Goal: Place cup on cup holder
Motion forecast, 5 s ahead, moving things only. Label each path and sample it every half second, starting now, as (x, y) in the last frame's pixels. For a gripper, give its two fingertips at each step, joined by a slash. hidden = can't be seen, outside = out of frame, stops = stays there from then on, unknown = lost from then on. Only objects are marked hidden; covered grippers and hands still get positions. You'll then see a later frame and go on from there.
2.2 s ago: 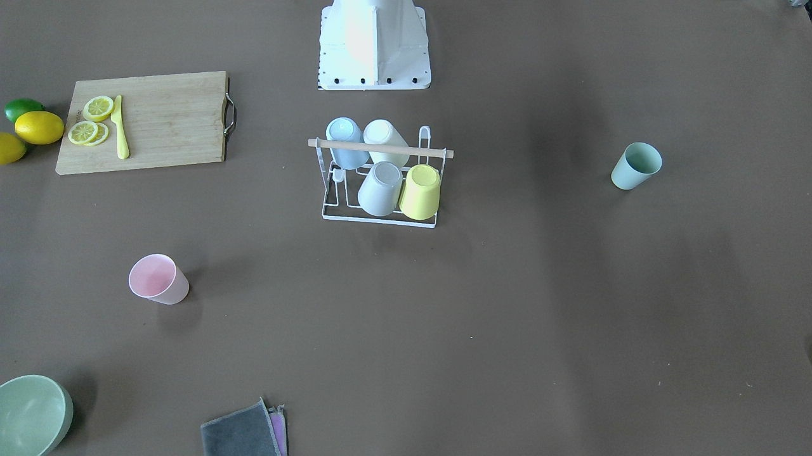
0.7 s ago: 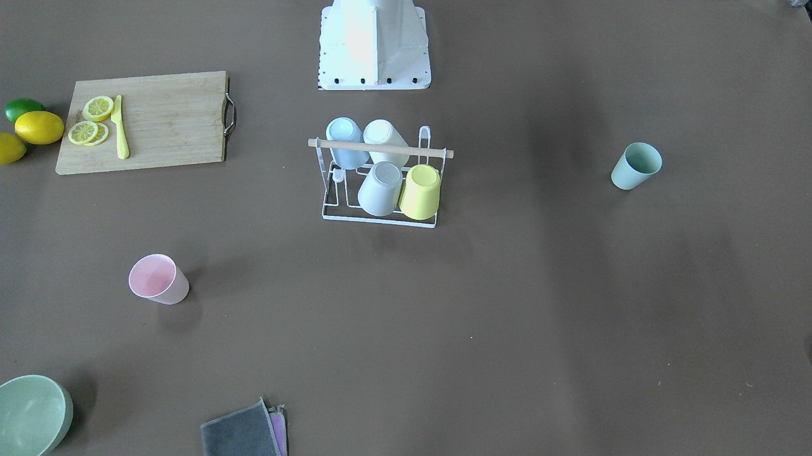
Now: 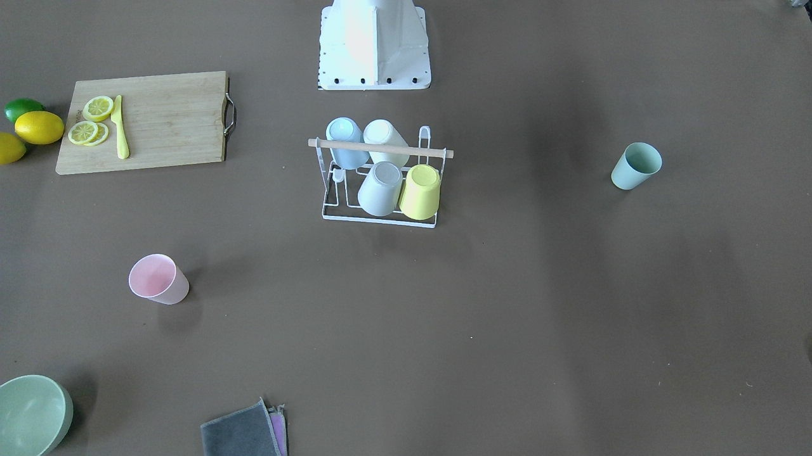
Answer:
robot's left gripper: outside outside outside outside outside/(802, 156) (776, 181)/(724, 177) (735, 195)/(683, 189) (699, 198)/(649, 189) (650, 191)/(607, 176) (645, 187)/(607, 166) (653, 190)/(617, 166)
robot's right gripper: outside outside outside outside outside outside outside (62, 258)/outside (103, 294)/(39, 313) (141, 326)/(79, 344) (170, 327)/(112, 343)

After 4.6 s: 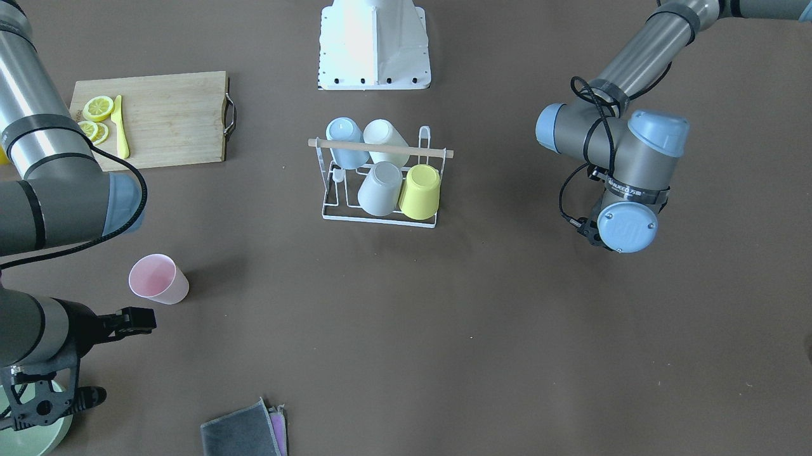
robot's left gripper: (646, 187)/(608, 166) (654, 190)/(618, 165) (653, 186)/(618, 162) (653, 185)/(618, 161) (654, 183)/(618, 159) (656, 178)/(620, 155) (657, 176)/(622, 152) (661, 174)/(626, 151) (664, 172)/(627, 149) stops
robot's right gripper: (145, 327)/(84, 345) (171, 326)/(114, 342) (176, 305)/(122, 321) (184, 300)/(132, 316) (184, 297)/(135, 311) (190, 296)/(140, 309) (191, 292)/(142, 304) (194, 285)/(144, 296) (198, 282)/(150, 293) stops

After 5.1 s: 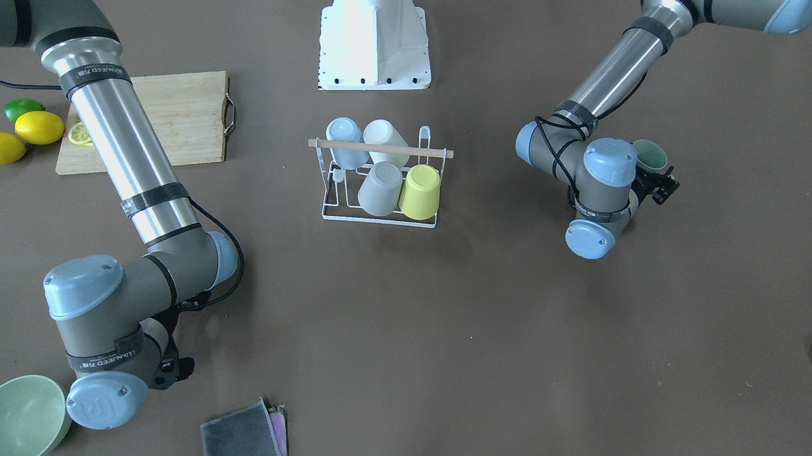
pink cup: hidden hidden hidden hidden (152, 305) (163, 306) (185, 306) (221, 303) (258, 300) (265, 276) (272, 252)
mint green cup: (641, 163) (641, 163) (643, 163) (649, 167) (658, 175) (647, 183) (621, 184) (586, 153) (551, 122) (508, 106) (466, 89)
robot's left gripper: (668, 169)/(631, 147) (667, 169)/(631, 147) (666, 166)/(634, 147) (665, 164)/(638, 148) (673, 169)/(645, 154) (671, 198)/(641, 181) (639, 195)/(609, 177) (593, 185)/(562, 166) (552, 148)/(523, 123) (488, 117)/(461, 95) (462, 110)/(435, 92)
robot's right gripper: (196, 279)/(148, 289) (193, 277)/(158, 285) (192, 283)/(155, 291) (186, 299)/(146, 310) (188, 310)/(148, 325) (196, 304)/(155, 325) (221, 312)/(179, 338) (227, 320)/(188, 352) (290, 298)/(257, 331) (304, 269)/(274, 305) (308, 236)/(282, 275)

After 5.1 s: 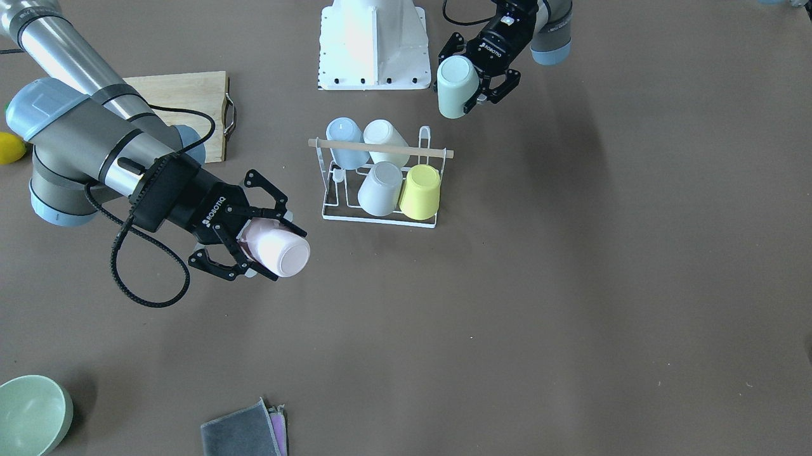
pink cup: (274, 247) (319, 205) (327, 189) (334, 182) (341, 177) (347, 177) (350, 175) (354, 172) (355, 171) (356, 169) (351, 166)
mint green cup: (457, 86) (431, 94) (427, 97) (427, 104) (427, 112) (428, 120) (426, 132) (425, 143) stops
robot's left gripper: (461, 111)/(433, 93) (436, 118)/(409, 100) (433, 122)/(406, 103) (436, 136)/(408, 117) (436, 140)/(409, 121) (434, 141)/(407, 123) (442, 143)/(404, 117) (443, 135)/(404, 108) (459, 115)/(418, 85) (476, 152)/(432, 126) (514, 195)/(465, 167)
robot's right gripper: (313, 228)/(289, 268) (348, 193)/(329, 232) (356, 172)/(340, 211) (369, 161)/(355, 199) (372, 161)/(358, 199) (370, 166)/(356, 204) (375, 168)/(361, 205) (378, 160)/(365, 197) stops

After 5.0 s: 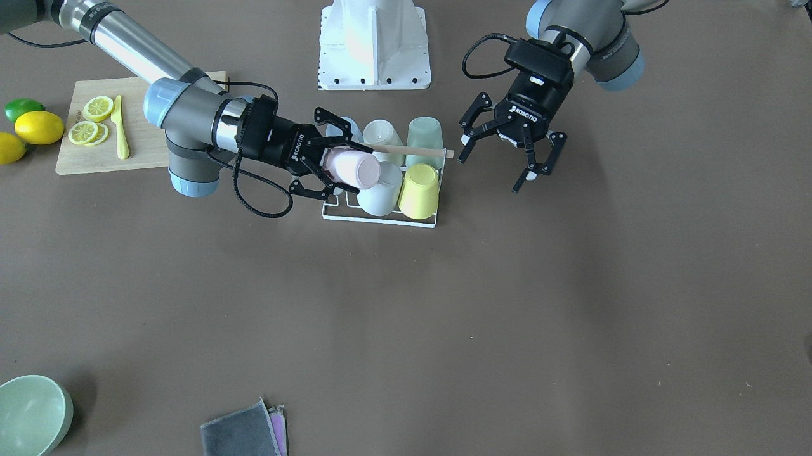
pink cup: (351, 166) (348, 163) (345, 168) (342, 178) (339, 187) stops
robot's left gripper: (510, 192)/(461, 164) (599, 231)/(546, 207) (724, 232)/(675, 219) (806, 210)/(771, 211) outside outside outside outside stops
robot's right gripper: (374, 156)/(362, 192) (369, 152)/(358, 188) (367, 150)/(356, 187) (367, 150)/(356, 186) (364, 139)/(348, 191) (352, 147)/(334, 200) (291, 218)/(255, 269) (245, 281)/(194, 318) (191, 296)/(134, 316) (117, 271)/(59, 279) (17, 235)/outside

